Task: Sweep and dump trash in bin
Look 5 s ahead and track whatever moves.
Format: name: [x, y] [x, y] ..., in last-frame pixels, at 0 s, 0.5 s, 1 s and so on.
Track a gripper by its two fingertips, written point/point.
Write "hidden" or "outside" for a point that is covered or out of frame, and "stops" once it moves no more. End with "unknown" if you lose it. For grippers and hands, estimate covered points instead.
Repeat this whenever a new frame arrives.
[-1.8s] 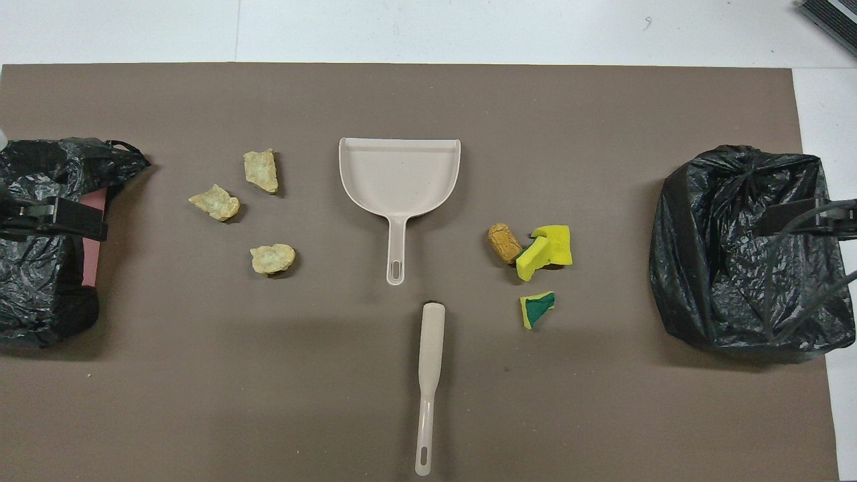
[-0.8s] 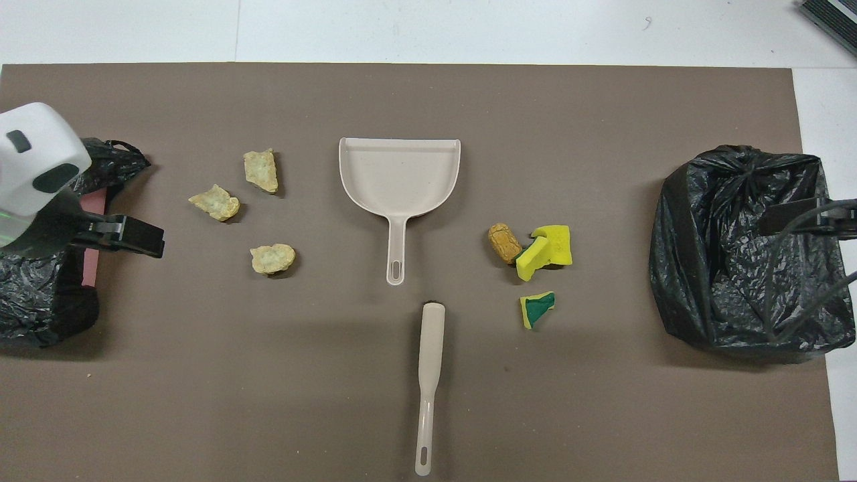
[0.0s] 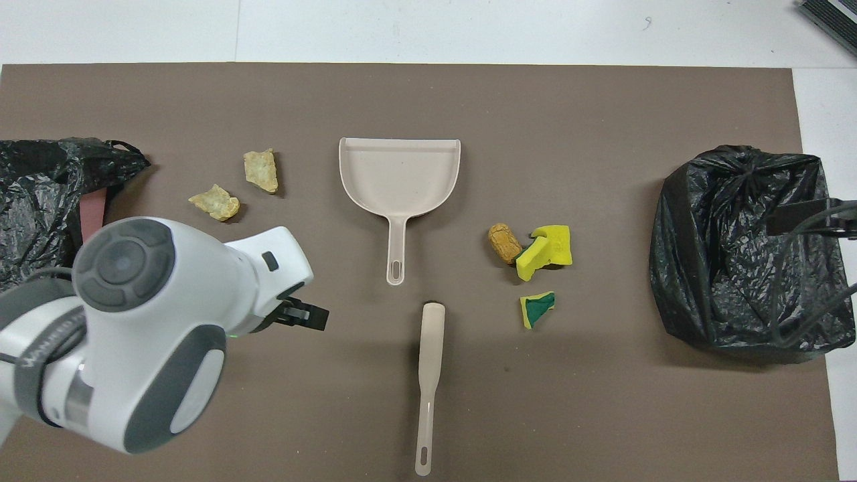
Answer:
beige hand brush: [428, 386] [428, 386] [428, 386] [428, 386] [428, 386] [427, 386] [405, 372] [342, 348] [287, 322] [249, 298] [284, 317]
robot's left gripper: [308, 312]/[250, 298] [408, 375]/[356, 359] [440, 416]/[389, 399] [447, 429]/[397, 413] [453, 420]/[411, 411] [444, 418]/[409, 411] [412, 405]/[398, 403] [348, 381]/[333, 381] [296, 355]/[280, 356] [242, 325]/[226, 324] [273, 348]/[259, 344]
robot's right gripper: [852, 230]/[775, 225] [851, 230]/[774, 225] [854, 230]/[777, 226] [855, 230]/[778, 226] [847, 231]/[770, 227] [847, 231]/[769, 228] [834, 236]/[757, 234] [754, 240]/[682, 243] [688, 246]/[619, 246] [680, 246]/[611, 246] [680, 245]/[611, 246]

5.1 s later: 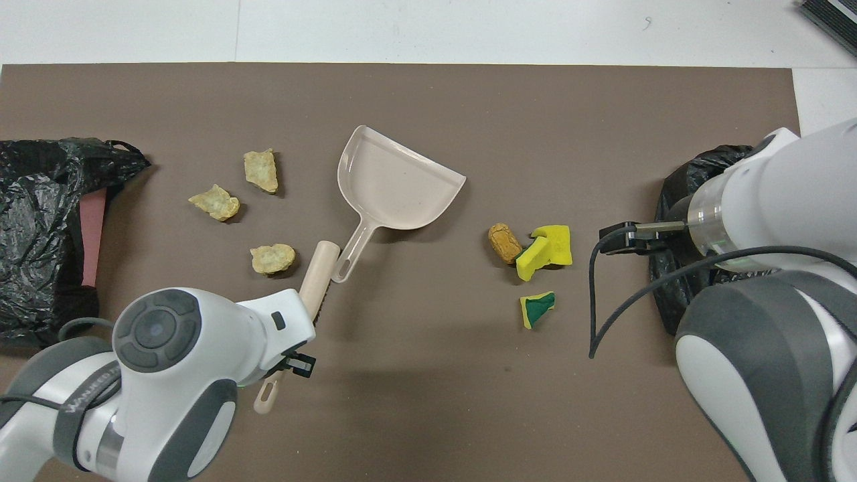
beige dustpan: [395, 190] [396, 197] [396, 202] [396, 202] [396, 202] [396, 202] [394, 202] [374, 210] [384, 247] [375, 262] [368, 264]
beige hand brush: [299, 325] [304, 324] [269, 305] [184, 266] [156, 237] [175, 239] [205, 243] [191, 218] [212, 215] [257, 238] [301, 269]
squarish bread piece: [261, 170] [261, 170] [261, 170] [261, 170] [261, 170] [261, 170] [261, 170] [261, 170] [265, 171] [308, 196] [362, 232]
pointed bread piece: [216, 202] [216, 202] [216, 202] [216, 202] [216, 202] [225, 204] [254, 207] [257, 205] [263, 205] [300, 228] [349, 264]
robot's left gripper: [292, 357]/[278, 352] [334, 382]/[319, 377] [268, 336]/[252, 333] [180, 299]/[165, 298] [151, 270]/[136, 269] [171, 270]/[158, 269] [205, 275]/[192, 273] [190, 249]/[176, 248] [206, 244]/[193, 242] [250, 265]/[238, 260] [304, 314]/[293, 306]
robot's right gripper: [680, 245]/[611, 246] [679, 246]/[611, 246] [668, 248]/[601, 248] [519, 256]/[460, 250] [421, 270]/[370, 261] [415, 264]/[369, 259] [402, 262]/[386, 263] [427, 253]/[414, 264] [474, 260]/[468, 276] [444, 278]/[439, 293] [442, 278]/[437, 294]

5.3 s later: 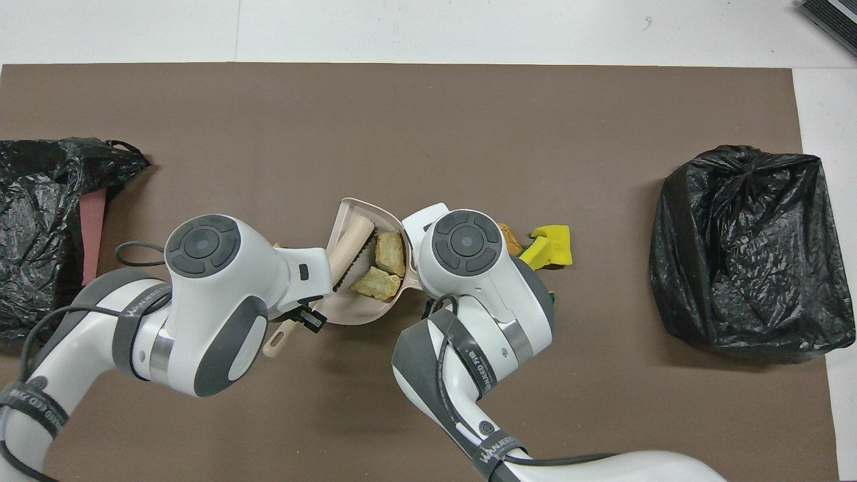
beige dustpan: [368, 264] [368, 264] [368, 264] [368, 264] [368, 264] [392, 249] [479, 205] [627, 201] [779, 239] [837, 262] [846, 271]
beige hand brush: [321, 285] [265, 265] [233, 280] [299, 308] [305, 292] [266, 294] [315, 336] [372, 386] [388, 400] stops
squarish bread piece: [390, 252] [383, 248] [383, 248] [383, 248] [382, 241] [406, 226] [500, 183] [645, 180] [785, 211] [814, 235] [776, 242]
pointed bread piece: [376, 284] [378, 283] [378, 283] [380, 282] [386, 276] [408, 263] [495, 225] [640, 224] [785, 257] [815, 283] [778, 285]
oval bread piece: hidden [277, 265] [281, 267] [336, 297] [345, 297] [366, 279] [447, 234] [591, 233] [733, 272] [756, 290] [727, 287]
robot's left gripper: [308, 315]/[297, 308] [260, 297]/[246, 294] [230, 312]/[217, 311] [299, 340]/[286, 336] [306, 324]/[292, 321] [265, 324]/[251, 325] [323, 363]/[308, 365] [387, 415]/[373, 417] [401, 432]/[388, 434] [401, 401]/[364, 409] [350, 307]/[299, 319]
robot's right gripper: [442, 278]/[437, 294] [442, 278]/[437, 294] [442, 279]/[437, 294] [443, 279]/[438, 295] [443, 279]/[438, 295] [466, 270]/[459, 286] [565, 245]/[555, 261] [733, 242]/[723, 259] outside outside outside

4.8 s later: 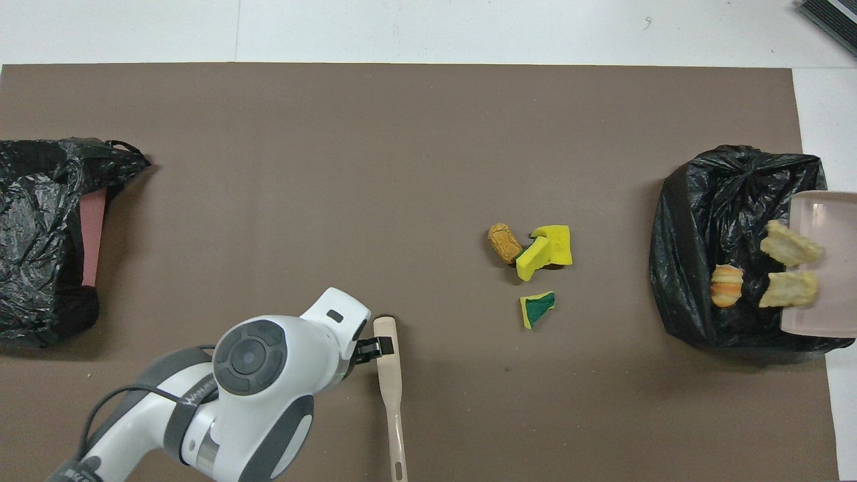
beige dustpan: [844, 265] [848, 277] [811, 264] [699, 232] [554, 201] [450, 179] [393, 180] [382, 190] [387, 197] stops
squarish bread piece: [790, 244] [762, 241] hidden hidden [753, 240] stops
pointed bread piece: [789, 289] [767, 280] hidden hidden [759, 277] stops
robot's left gripper: [379, 348]/[329, 360] [298, 266]/[244, 277] [197, 229]/[139, 236] [125, 208]/[55, 210] [77, 214]/[6, 219] [91, 228]/[14, 227] [98, 240]/[21, 237] [93, 236]/[15, 233] [99, 221]/[23, 219] [101, 211]/[25, 209] [100, 211]/[25, 209]
robot's right gripper: outside outside outside [812, 290]/[792, 308] [598, 271]/[577, 278] [465, 251]/[447, 253] [400, 244]/[383, 244] [388, 251]/[372, 250] [396, 256]/[377, 254] [413, 261]/[360, 259] [419, 359]/[362, 361]

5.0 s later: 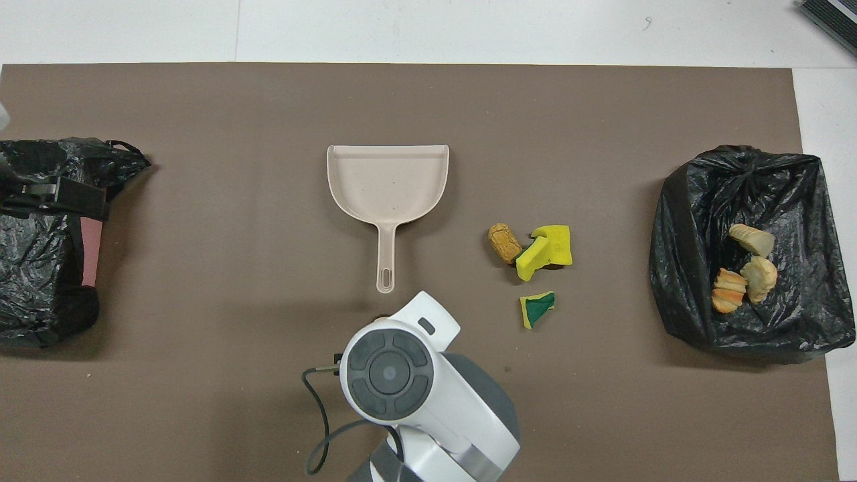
beige dustpan: [387, 197] [387, 197] [387, 197] [387, 197] [387, 197] [387, 197] [387, 197] [385, 194] [372, 180] [365, 182] [378, 216]
beige hand brush: hidden [391, 398] [391, 398] [391, 398] [392, 393] [418, 376] [493, 333] [568, 296] [605, 283] [595, 288] [582, 294]
robot's left gripper: [100, 211]/[25, 209] [128, 206]/[56, 201] [241, 208]/[178, 201] [348, 216]/[294, 211] [392, 237]/[342, 234] [401, 245]/[351, 243] [400, 250]/[364, 249] [389, 251]/[373, 251] [366, 234]/[349, 232] [332, 240]/[317, 232] [322, 256]/[313, 243]
robot's right gripper: [418, 356]/[361, 357] [424, 426]/[369, 429] [425, 440]/[373, 445] [416, 437]/[376, 442] [401, 434]/[387, 436] [428, 415]/[413, 417] [500, 375]/[485, 377] [582, 331]/[567, 332] [634, 319]/[619, 321] [615, 324]/[601, 326] [599, 330]/[585, 331]

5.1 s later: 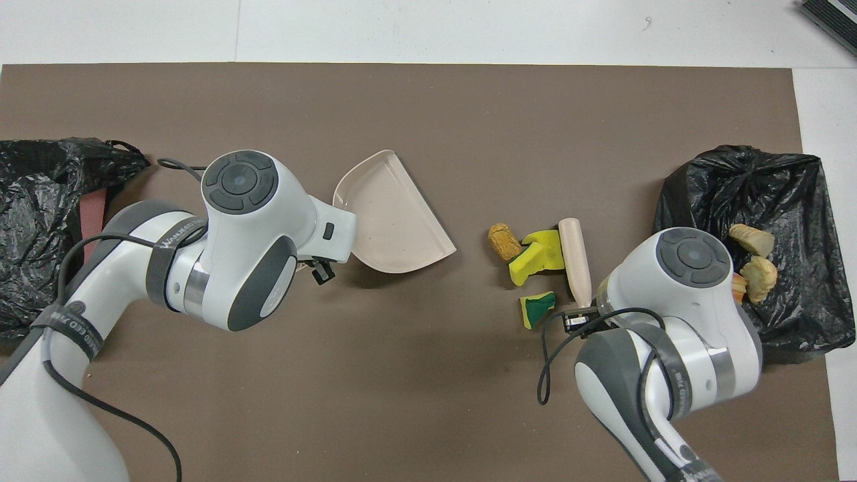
beige dustpan: [380, 221] [402, 261] [406, 282] [403, 280] [401, 275] [403, 281] [409, 292] [402, 284] [376, 254] [327, 210] [236, 191]
beige hand brush: [581, 295] [548, 304] [491, 318] [466, 322] [503, 324] [513, 345] [487, 356] [474, 345] [471, 353] [448, 388] [423, 400]
brown nugget: [505, 242] [483, 243] [433, 246] [422, 236] [416, 229] [424, 234] [433, 246] [427, 240] [395, 210] [340, 159] [254, 135]
yellow sponge piece: [526, 264] [494, 277] [433, 299] [419, 305] [414, 300] [416, 305] [405, 311] [394, 303] [365, 275] [313, 233] [224, 218]
notched yellow sponge piece: [546, 249] [517, 255] [458, 264] [425, 267] [419, 263] [425, 270] [429, 283] [422, 277] [392, 247] [340, 201] [253, 183]
green and yellow sponge wedge: [537, 309] [519, 315] [480, 327] [472, 314] [477, 322] [477, 323] [450, 329] [433, 322] [405, 291] [357, 245] [269, 232]
robot's left gripper: [321, 260]/[312, 246] [337, 287]/[332, 271] [339, 306]/[335, 289] [341, 304]/[338, 287] [338, 300]/[335, 284] [330, 291]/[328, 275] [346, 304]/[346, 287] [340, 299]/[339, 282] [306, 273]/[305, 256] [245, 231]/[242, 214] [140, 217]/[138, 199]
robot's right gripper: [598, 331]/[584, 332] [566, 339]/[552, 340] [506, 354]/[493, 355] [474, 360]/[461, 361] [523, 368]/[508, 370] [549, 389]/[535, 391] [501, 394]/[487, 395] [482, 383]/[468, 383] [481, 393]/[465, 392] [456, 427]/[440, 428] [432, 444]/[417, 445]

